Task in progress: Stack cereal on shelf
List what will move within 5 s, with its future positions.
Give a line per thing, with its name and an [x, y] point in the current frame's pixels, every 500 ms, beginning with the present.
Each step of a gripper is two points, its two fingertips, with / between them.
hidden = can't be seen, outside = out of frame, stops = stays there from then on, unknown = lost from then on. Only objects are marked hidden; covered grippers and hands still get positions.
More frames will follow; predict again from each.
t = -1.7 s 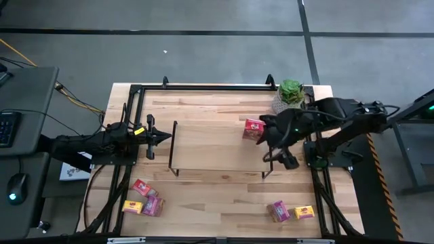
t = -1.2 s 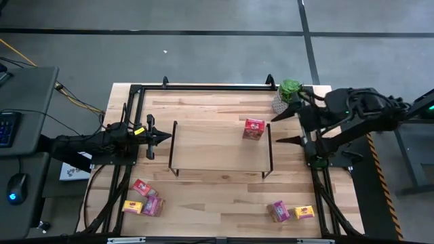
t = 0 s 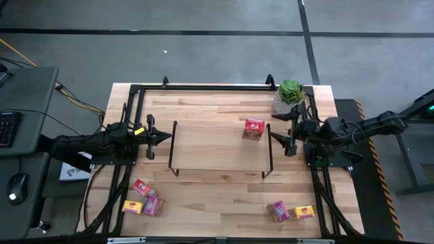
robot's right gripper: [269, 133]/[271, 117] [262, 151]/[259, 135] [259, 154]/[257, 146] [257, 143]/[257, 143] [258, 138]/[258, 138] [259, 134]/[259, 134] [260, 140]/[260, 140] [260, 152]/[260, 152] stops

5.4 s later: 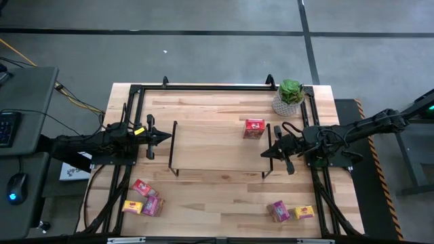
robot's left gripper: [171, 135]/[171, 136] [171, 135]/[171, 136] [171, 135]/[171, 136] [171, 135]/[171, 136] [162, 126]/[162, 126] [153, 130]/[152, 130] [169, 139]/[165, 146] [170, 165]/[156, 180] [168, 174]/[163, 190] [152, 181]/[149, 196] [143, 184]/[140, 199]

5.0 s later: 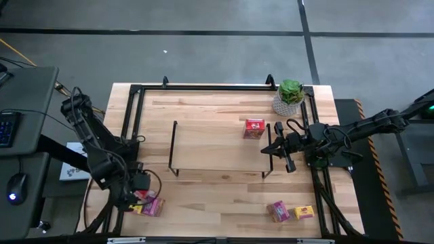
red cereal box: [145, 189] [145, 189] [146, 190] [147, 191] [147, 192] [151, 188] [182, 171] [213, 157] [242, 155] [246, 153] [243, 150]
robot's left gripper: [143, 184]/[140, 199] [144, 174]/[141, 190] [146, 177]/[143, 192] [147, 177]/[145, 192] [145, 180]/[144, 189] [142, 185]/[142, 191] [160, 171]/[158, 177] [209, 146]/[209, 153] [235, 149]/[234, 156] [240, 146]/[239, 152] [240, 143]/[239, 152]

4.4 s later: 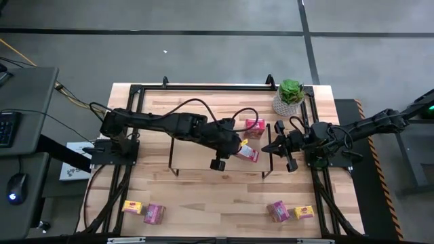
red cereal box: [246, 153] [243, 151] [240, 148] [238, 147] [239, 147] stops
robot's left gripper: [239, 147]/[237, 153] [240, 144]/[239, 152] [242, 142]/[240, 152] [242, 140]/[240, 150] [242, 139]/[240, 149] [243, 136]/[243, 146] [243, 135]/[242, 147] [244, 129]/[243, 146] [243, 128]/[242, 148] [229, 146]/[225, 164] [220, 133]/[220, 151]

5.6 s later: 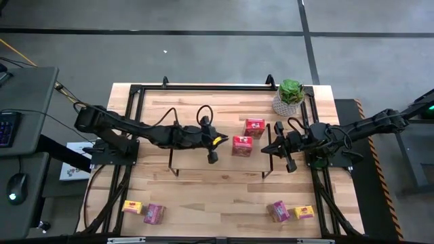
red cereal box: [242, 146] [242, 146] [243, 146] [245, 146] [248, 145] [250, 144] stops
robot's left gripper: [227, 138]/[228, 139] [229, 147]/[229, 147] [229, 150]/[229, 150] [235, 153]/[235, 153] [238, 147]/[238, 147] [239, 141]/[239, 141] [240, 142]/[240, 142] [242, 138]/[242, 138] [240, 138]/[240, 138] [237, 144]/[237, 144] [240, 143]/[240, 143]

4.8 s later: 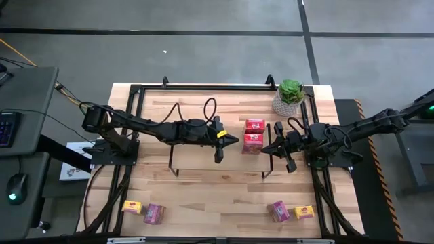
robot's left gripper: [238, 140]/[238, 140] [244, 143]/[244, 143] [233, 141]/[233, 141] [192, 135]/[192, 135] [180, 130]/[180, 130] stops
robot's right gripper: [261, 151]/[261, 151] [262, 150]/[262, 150] [263, 149]/[263, 149] [264, 154]/[264, 154] [263, 168]/[262, 168] [240, 171]/[239, 156] [274, 195]/[286, 184] [274, 208]/[288, 200] [272, 211]/[285, 204] stops

